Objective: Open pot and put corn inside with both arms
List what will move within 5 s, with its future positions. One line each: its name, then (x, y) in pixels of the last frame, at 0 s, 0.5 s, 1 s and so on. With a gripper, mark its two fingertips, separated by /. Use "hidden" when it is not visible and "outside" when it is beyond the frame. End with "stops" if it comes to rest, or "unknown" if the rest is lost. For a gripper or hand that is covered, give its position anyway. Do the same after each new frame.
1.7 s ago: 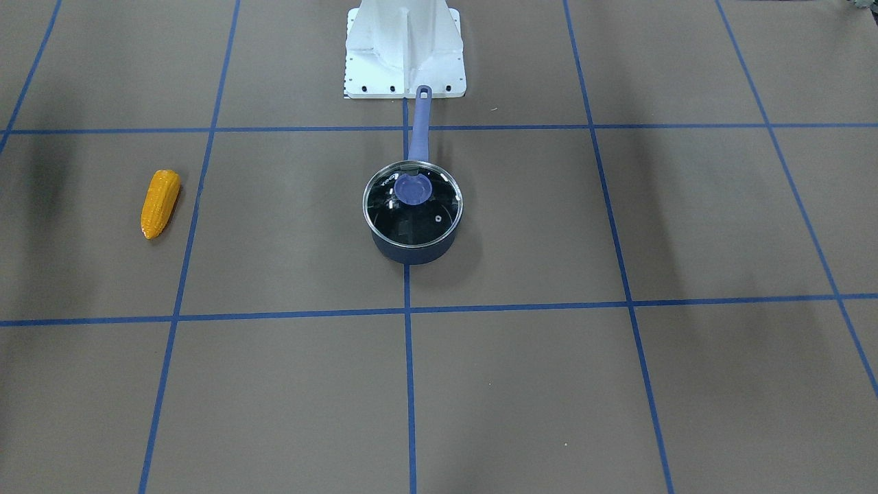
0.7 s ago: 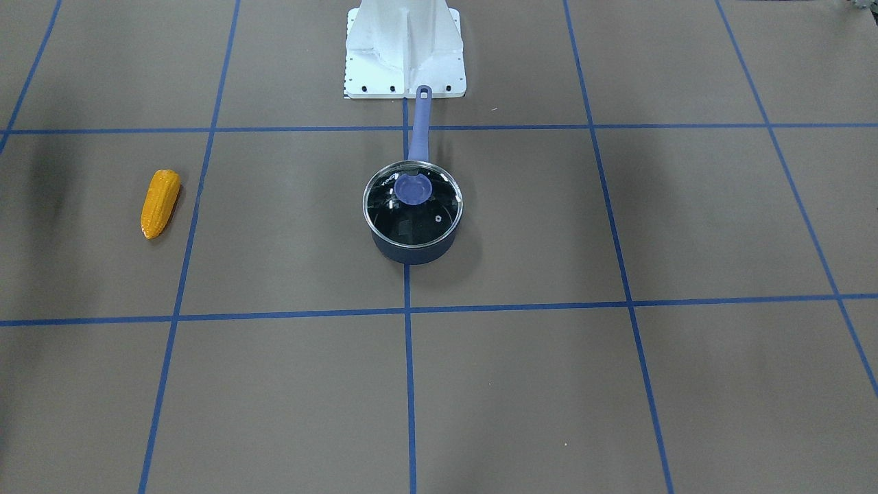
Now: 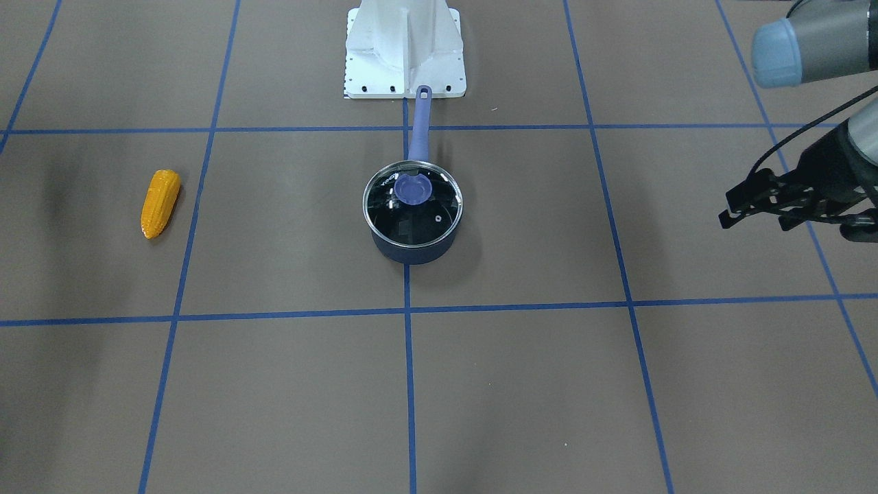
robot's left gripper: (777, 227)/(721, 224) (680, 218)/(624, 219) (605, 206)/(546, 208) (539, 192)/(482, 194) (486, 194)/(429, 194) (464, 208)/(409, 204) (449, 198)/(395, 193) stops
robot's right gripper: outside (80, 217)/(21, 229) (126, 214)/(70, 225) (143, 206)/(90, 218) (151, 197)/(99, 208) (170, 193)/(121, 202) (177, 186)/(129, 196) (181, 186)/(134, 196) (182, 190)/(145, 198) (173, 196)/(152, 200) (172, 204)/(150, 208)

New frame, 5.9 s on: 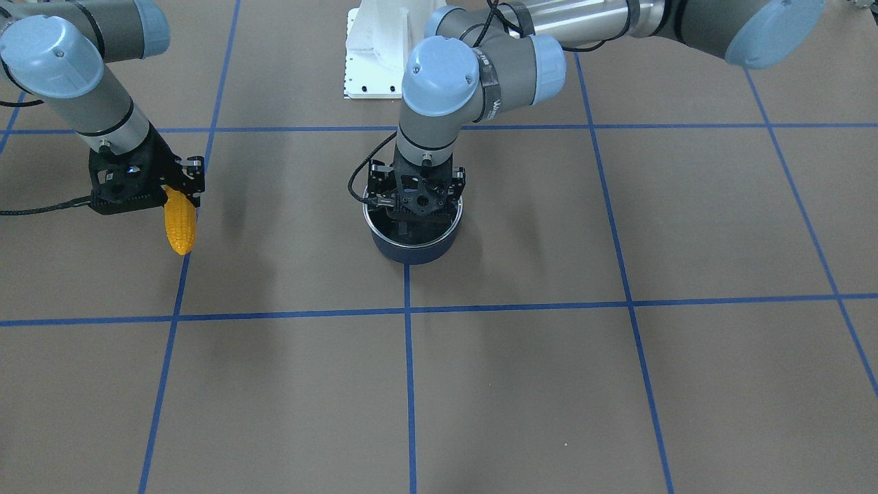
yellow corn cob: (178, 220) (180, 220) (181, 220) (182, 221) (184, 221) (187, 222) (210, 219) (266, 209) (322, 200) (362, 200) (394, 204)
glass lid with blue knob: (413, 202) (418, 202) (423, 203) (423, 204) (423, 204) (423, 204) (433, 208) (460, 215) (487, 223) (504, 227) (516, 231)
robot's left gripper: (434, 207)/(386, 203) (435, 202)/(398, 198) (440, 201)/(403, 198) (442, 201)/(402, 198) (445, 201)/(401, 198) (440, 201)/(404, 198) (445, 199)/(408, 196) (467, 208)/(428, 204) (504, 212)/(463, 207) (531, 218)/(490, 213) (538, 221)/(496, 216)
robot's right gripper: (197, 205)/(174, 209) (199, 205)/(175, 209) (200, 206)/(176, 210) (201, 206)/(177, 210) (201, 207)/(177, 211) (201, 207)/(177, 211) (220, 205)/(196, 210) (279, 192)/(255, 198) (331, 182)/(309, 190) (372, 182)/(351, 191) (400, 189)/(380, 199)

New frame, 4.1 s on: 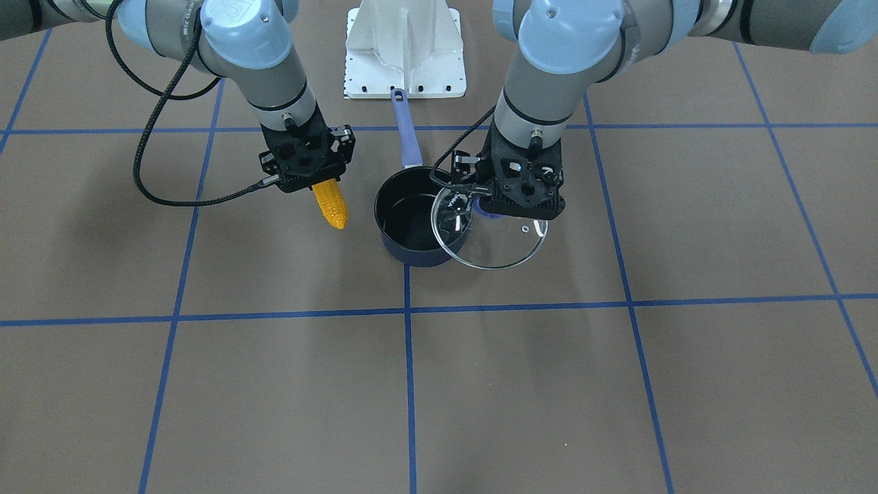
yellow corn cob: (328, 199) (366, 201) (396, 205) (405, 215) (415, 217) (424, 219) stops
glass lid with blue knob: (490, 224) (505, 228) (516, 231) (516, 231) (515, 229) (513, 228) (553, 232) (611, 238) (662, 242) (674, 237) (686, 232)
robot's left gripper: (508, 213)/(467, 208) (533, 219)/(491, 213) (538, 221)/(496, 216) (538, 221)/(496, 215) (538, 221)/(496, 215) (535, 219)/(494, 214) (566, 228)/(527, 221) (641, 244)/(602, 235) (689, 238)/(653, 228) (711, 230)/(676, 219) (714, 228)/(681, 218)
robot's right gripper: (336, 181)/(313, 189) (378, 184)/(357, 193) (401, 189)/(382, 199) (410, 190)/(389, 201) (414, 183)/(371, 205) (369, 194)/(319, 216) (309, 221)/(256, 246) (228, 241)/(170, 265) (181, 249)/(120, 270) (169, 256)/(106, 276) (167, 258)/(103, 278)

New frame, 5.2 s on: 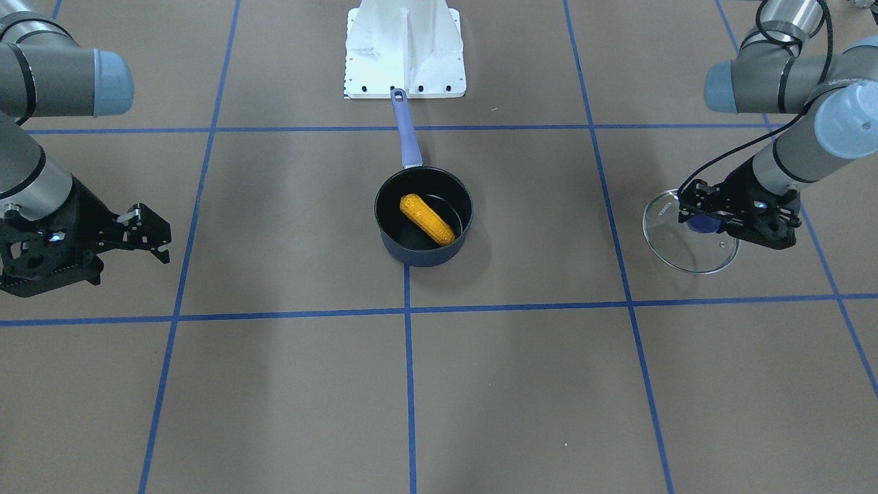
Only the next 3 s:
glass lid with blue knob: (690, 231) (687, 236) (685, 241) stops
robot's left gripper: (714, 229)/(681, 220) (714, 233)/(682, 224) (714, 235)/(681, 226) (714, 239)/(678, 229) (715, 239)/(674, 228) (737, 241)/(689, 228) (835, 248)/(780, 232)
robot's right gripper: (165, 260)/(101, 280) (161, 267)/(97, 285) (162, 270)/(97, 288) (162, 271)/(97, 288) (162, 271)/(97, 288) (134, 275)/(67, 290) (42, 273)/outside

